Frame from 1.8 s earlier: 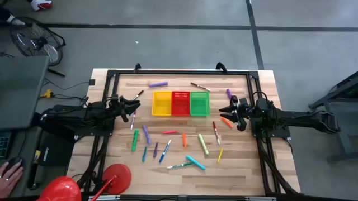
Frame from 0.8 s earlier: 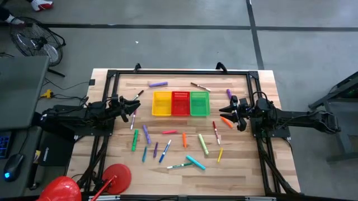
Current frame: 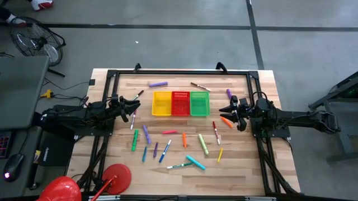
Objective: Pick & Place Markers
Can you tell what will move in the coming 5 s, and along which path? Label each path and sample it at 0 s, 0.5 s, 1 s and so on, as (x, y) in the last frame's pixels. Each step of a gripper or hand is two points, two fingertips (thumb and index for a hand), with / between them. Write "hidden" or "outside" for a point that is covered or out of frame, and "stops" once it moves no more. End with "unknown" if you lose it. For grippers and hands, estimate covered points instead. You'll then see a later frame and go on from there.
robot's right gripper: (220, 115)/(219, 111) (220, 115)/(219, 111) (220, 115)/(219, 111) (220, 115)/(219, 111) (220, 114)/(219, 110) (222, 96)/(223, 94) (227, 85)/(230, 83) (226, 82)/(230, 80) (226, 90)/(231, 89) (225, 96)/(232, 93) (227, 96)/(233, 93)

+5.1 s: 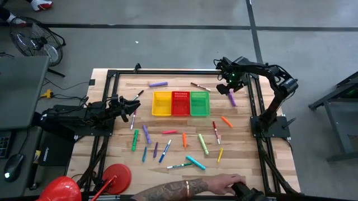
purple marker: (231, 98) (231, 98) (231, 98) (231, 98) (231, 98) (230, 97) (224, 98) (214, 100) (208, 99) (204, 100) (203, 103)
hand on the left: (234, 193)/(246, 183) (234, 194)/(246, 185) (232, 197)/(244, 187) (232, 197)/(244, 187) (232, 197)/(243, 188) (235, 199)/(247, 189) (238, 200)/(251, 197) (233, 200)/(243, 200) outside outside outside
robot's right gripper: (227, 95)/(234, 92) (226, 98)/(232, 94) (226, 98)/(232, 94) (227, 98)/(231, 96) (228, 97)/(230, 97) (227, 96)/(229, 96) (220, 97)/(222, 97) (211, 98)/(212, 98) (205, 97)/(207, 97) (201, 97)/(202, 98) (200, 100)/(202, 100)

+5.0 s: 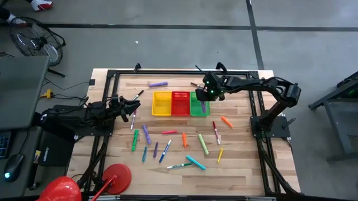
purple marker: (203, 103) (202, 103) (198, 105) stops
robot's right gripper: (200, 100)/(202, 100) (200, 100)/(202, 100) (199, 100)/(202, 101) (199, 100)/(202, 100) (199, 108)/(201, 107) (203, 123)/(205, 121) (205, 133)/(207, 131) (203, 135)/(206, 133) (200, 140)/(206, 137) (199, 143)/(204, 140) (199, 145)/(204, 141)

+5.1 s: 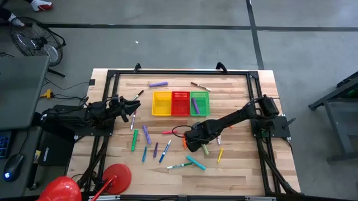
light green marker: (204, 144) (204, 144) (205, 144) (205, 135) (206, 113) (203, 101) (201, 101) (201, 103) stops
robot's right gripper: (199, 145)/(205, 141) (203, 143)/(206, 141) (204, 143)/(206, 142) (203, 134)/(205, 133) (202, 109)/(204, 108) (200, 97)/(202, 96) (197, 100)/(199, 99) stops

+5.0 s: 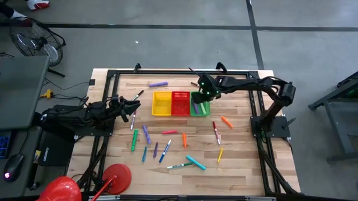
hand on the left: outside outside outside (226, 197)/(224, 188) (215, 184)/(220, 175) (206, 176)/(212, 170) (204, 178)/(210, 172) stops
robot's right gripper: (197, 101)/(200, 100) (197, 97)/(200, 96) (198, 94)/(200, 92) (204, 82)/(205, 79) (203, 80)/(205, 77) (205, 82)/(205, 80) (203, 86)/(204, 81) (202, 88)/(203, 83) (201, 89)/(203, 84) stops

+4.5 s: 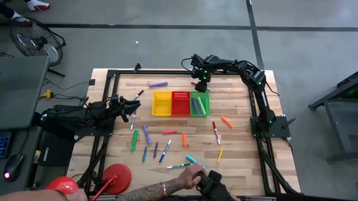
white marker with brown cap: (201, 87) (201, 85) (201, 83) (200, 82) (195, 83) (190, 91) (185, 97) (182, 102) (182, 104) stops
hand on the left: (200, 179)/(206, 173) (201, 179)/(208, 173) (203, 179)/(209, 173) (205, 180)/(210, 174) (204, 188)/(209, 181) (196, 200)/(202, 194) outside outside outside outside outside
robot's right gripper: (202, 88)/(203, 85) (202, 87)/(203, 86) (202, 86)/(203, 86) (201, 83)/(202, 83) (196, 87)/(196, 87) (190, 94)/(190, 94) (181, 103)/(182, 103) (182, 102)/(182, 101) (181, 105)/(182, 104) (181, 105)/(182, 105) (184, 105)/(185, 104)

